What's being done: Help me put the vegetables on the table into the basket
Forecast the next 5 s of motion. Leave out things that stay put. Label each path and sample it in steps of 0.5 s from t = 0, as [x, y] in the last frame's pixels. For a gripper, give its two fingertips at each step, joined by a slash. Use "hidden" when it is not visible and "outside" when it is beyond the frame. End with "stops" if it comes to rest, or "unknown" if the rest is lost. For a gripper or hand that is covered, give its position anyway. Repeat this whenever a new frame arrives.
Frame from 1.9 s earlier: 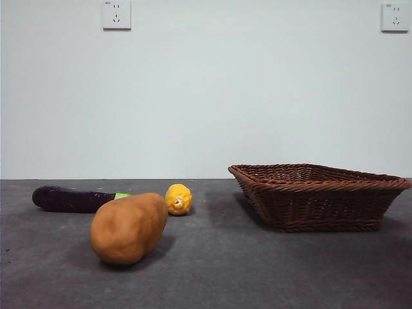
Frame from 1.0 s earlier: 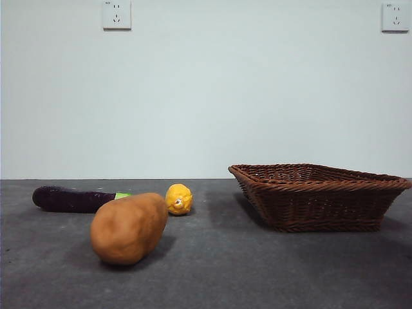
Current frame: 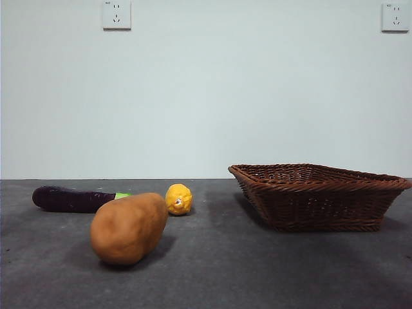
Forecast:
brown wicker basket: [319, 196] [319, 196] [319, 196] [319, 196] [319, 196] [320, 194] [326, 167] [337, 80] [342, 41] [342, 39] [341, 48]
yellow corn cob: [178, 200] [178, 200] [178, 200] [178, 200] [178, 200] [178, 200] [178, 200] [178, 200] [178, 200] [174, 199] [168, 102]
left gripper: outside outside [29, 21]/[29, 21] [49, 62]/[49, 62] [59, 89]/[59, 89] [57, 91]/[57, 91] [71, 94]/[77, 92] [120, 142]/[155, 132] [148, 179]/[196, 169] [158, 193]/[193, 193] [154, 96]/[184, 100]
right gripper: outside outside outside outside [330, 160]/[381, 173] [344, 178]/[364, 181] [354, 165]/[364, 166] outside outside outside outside

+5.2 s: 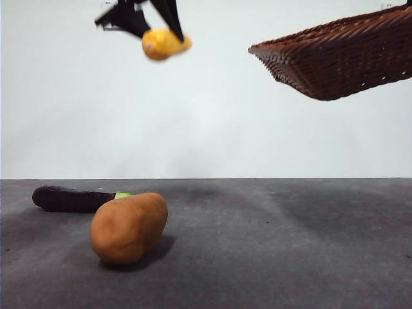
brown wicker basket: [340, 53] [305, 65] [297, 72] [315, 113] [336, 114] [340, 115] [338, 115] [291, 99] [267, 96] [268, 99] [325, 112]
yellow corn cob: [165, 44] [223, 25] hidden [258, 124] [290, 120] [296, 122] [296, 122] hidden hidden hidden [280, 126]
orange-brown potato: [129, 229] [129, 229] [129, 229] [129, 229] [129, 229] [126, 227] [170, 95] [188, 24] [177, 65] [192, 103] [273, 108]
left gripper: [149, 37]/[183, 41] [205, 30]/[247, 23] [212, 62]/[263, 37] outside [95, 201]/[163, 207] [94, 235]/[162, 251] [138, 101]/[207, 104] [173, 46]/[222, 20] [146, 45]/[172, 31] [124, 14]/[126, 14] [11, 80]/[68, 76]
right gripper: outside [348, 39]/[357, 41] [333, 48]/[343, 49] [347, 87]/[357, 87] [383, 91]/[392, 91] [392, 93]/[401, 93] [389, 93]/[398, 93] [330, 79]/[342, 79] [304, 73]/[316, 73] [303, 75]/[314, 75] [364, 87]/[374, 87]

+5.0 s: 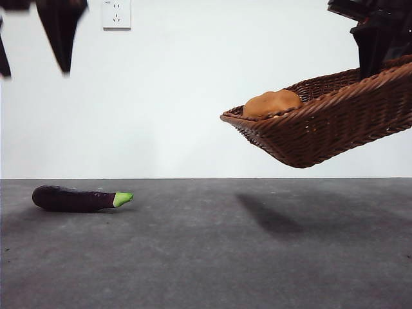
brown wicker basket: [326, 113] [318, 107] [315, 108] [315, 109] [314, 107] [313, 104] [305, 98] [272, 92] [281, 92] [311, 103] [314, 171]
yellow corn cob: [280, 126] hidden [274, 116] [274, 116] hidden hidden hidden hidden hidden hidden [269, 184]
orange-brown potato: [273, 108] [264, 100] [260, 96] [259, 95] [258, 95] [257, 93] [247, 92] [211, 85] [218, 91] [255, 99] [268, 156]
purple eggplant: [81, 200] [81, 200] [81, 200] [81, 200] [97, 177] [123, 136] [203, 30] [234, 32] hidden hidden [299, 182]
left gripper: [8, 77]/[66, 73] [87, 145]/[106, 151] [67, 190]/[88, 176] [69, 213]/[87, 194] [89, 184]/[106, 175] [113, 136]/[137, 132] [189, 30]/[216, 25] [222, 30]/[256, 14] [191, 14]/[199, 9] outside outside
right gripper: [364, 88]/[374, 88] [358, 83]/[368, 82] [349, 87]/[359, 86] [348, 89]/[357, 88] [348, 87]/[358, 86] [349, 82]/[358, 81] [339, 77]/[349, 77] [309, 69]/[319, 69] [316, 69]/[327, 70] [347, 79]/[356, 80] [347, 152]/[356, 154]

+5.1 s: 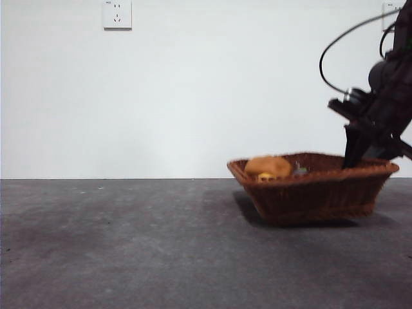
brown wicker basket: [312, 189] [321, 195] stops
orange-brown potato: [268, 170] [277, 176] stops
right gripper: [345, 171]/[354, 173] [346, 180]/[376, 185] outside outside outside outside outside outside outside outside outside

